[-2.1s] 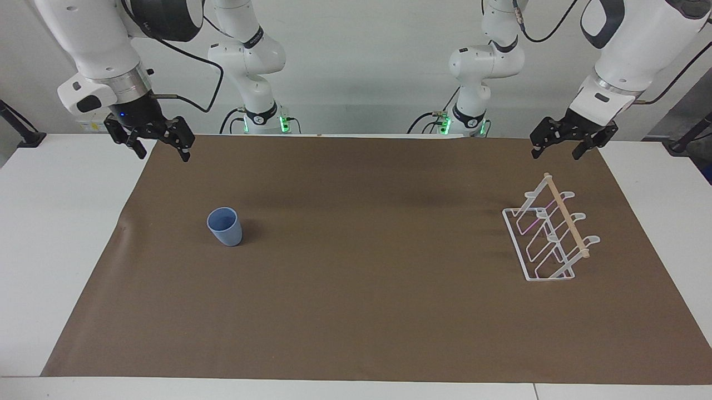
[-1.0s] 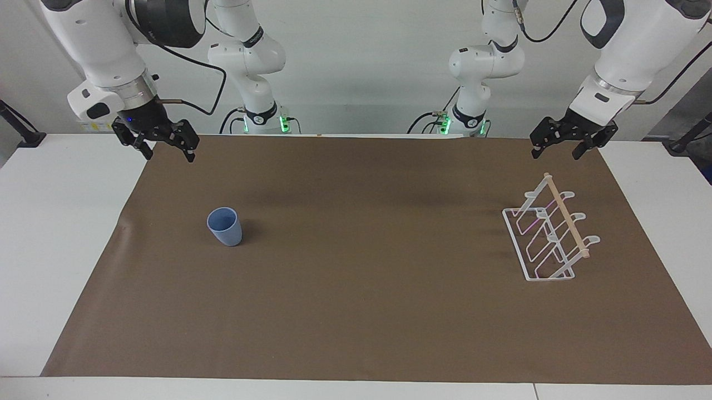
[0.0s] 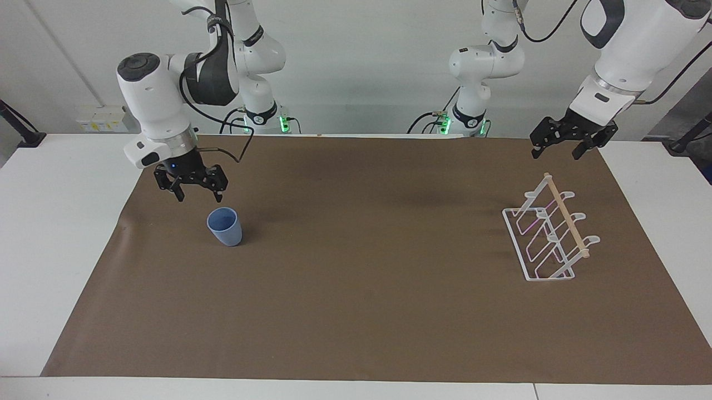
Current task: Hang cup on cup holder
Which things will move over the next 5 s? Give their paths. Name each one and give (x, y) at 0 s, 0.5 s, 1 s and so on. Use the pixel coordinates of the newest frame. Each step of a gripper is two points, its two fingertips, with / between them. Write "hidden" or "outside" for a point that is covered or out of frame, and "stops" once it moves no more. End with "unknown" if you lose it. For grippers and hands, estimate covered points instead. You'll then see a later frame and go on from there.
blue cup: (225, 226) (225, 226) (225, 226) (225, 225) (224, 224) (228, 223) (237, 221) (261, 216) (295, 200) (342, 176) (384, 157)
robot's left gripper: (536, 155)/(574, 156) (536, 155)/(574, 156) (536, 155)/(574, 156) (536, 155)/(574, 156) (536, 155)/(574, 156) (536, 155)/(574, 156) (536, 155)/(574, 156) (536, 155)/(574, 156) (537, 155)/(575, 155) (523, 154)/(548, 146) (504, 153)/(506, 132)
robot's right gripper: (185, 203)/(220, 204) (187, 221)/(221, 219) (193, 221)/(225, 219) (196, 223)/(220, 221) (208, 223)/(211, 223) (209, 223)/(211, 223) (219, 220)/(221, 220) (244, 218)/(246, 218) (279, 208)/(280, 207) (326, 187)/(327, 186) (366, 169)/(367, 168)

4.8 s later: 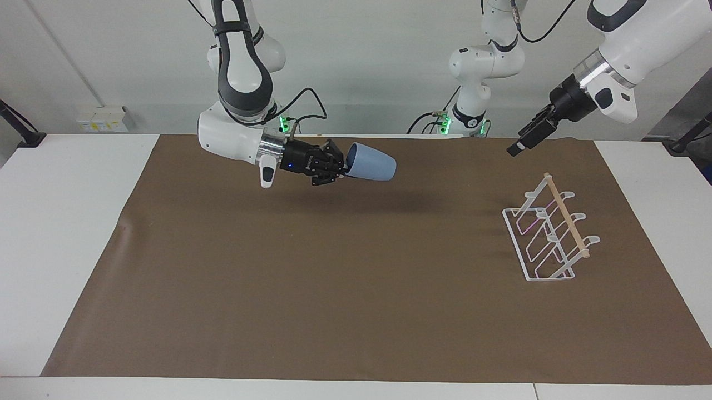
blue cup: (370, 163) (406, 148) (431, 138) (442, 129) (447, 124) (448, 123) (448, 122) (450, 124) (460, 130) (477, 139) (523, 161)
robot's left gripper: (511, 152)/(522, 136) (493, 155)/(488, 130) (479, 148)/(471, 122) (464, 146)/(459, 120) (460, 145)/(454, 120) (460, 140)/(454, 116) (456, 138)/(451, 120) (454, 138)/(450, 120) (451, 137)/(448, 119) (485, 155)/(484, 138) (531, 176)/(530, 160)
robot's right gripper: (356, 174)/(357, 172) (390, 158)/(391, 156) (413, 149)/(414, 147) (426, 139)/(427, 137) (429, 135)/(430, 134) (430, 134)/(431, 133) (430, 135)/(431, 133) (430, 136)/(431, 133) (420, 147)/(433, 123) (414, 150)/(430, 120) (399, 162)/(422, 132)

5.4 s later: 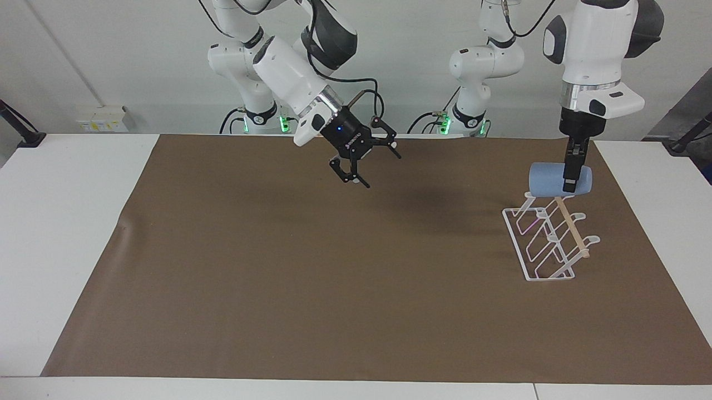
blue cup: (560, 180) (573, 199) (580, 218) (581, 227) (577, 232) (567, 234) (562, 236) (561, 236) (543, 244) stops
robot's left gripper: (565, 189)/(569, 173) (582, 219)/(592, 201) (585, 234)/(597, 215) (588, 242)/(601, 224) (581, 244)/(594, 226) (573, 246)/(585, 228) (565, 246)/(578, 229) (561, 246)/(577, 224) (565, 246)/(580, 224) (561, 235)/(577, 214) (539, 197)/(567, 182)
robot's right gripper: (372, 184)/(401, 157) (337, 195)/(366, 173) (278, 190)/(312, 170) (235, 183)/(275, 170) (196, 165)/(237, 160) (164, 154)/(204, 154) (161, 156)/(200, 157) (164, 160)/(203, 159) (162, 161)/(202, 160) (157, 161)/(196, 160) (154, 160)/(193, 160)

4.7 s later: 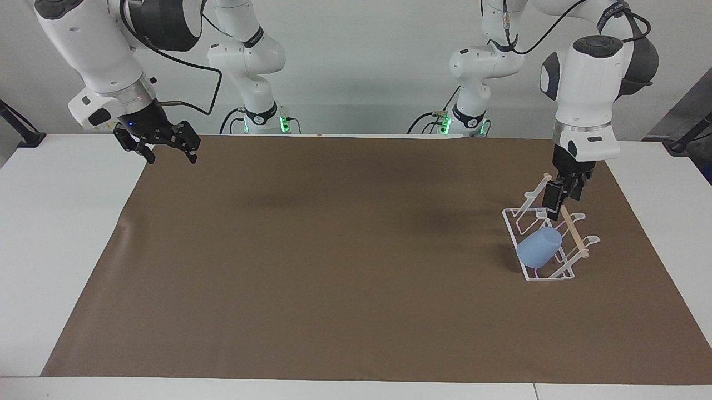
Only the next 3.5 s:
robot's left gripper: (553, 218)/(574, 199) (535, 180)/(568, 170) (536, 154)/(574, 151) (541, 155)/(579, 153) (533, 154)/(571, 152) (528, 146)/(566, 146) (528, 143)/(566, 144) (528, 148)/(567, 151)

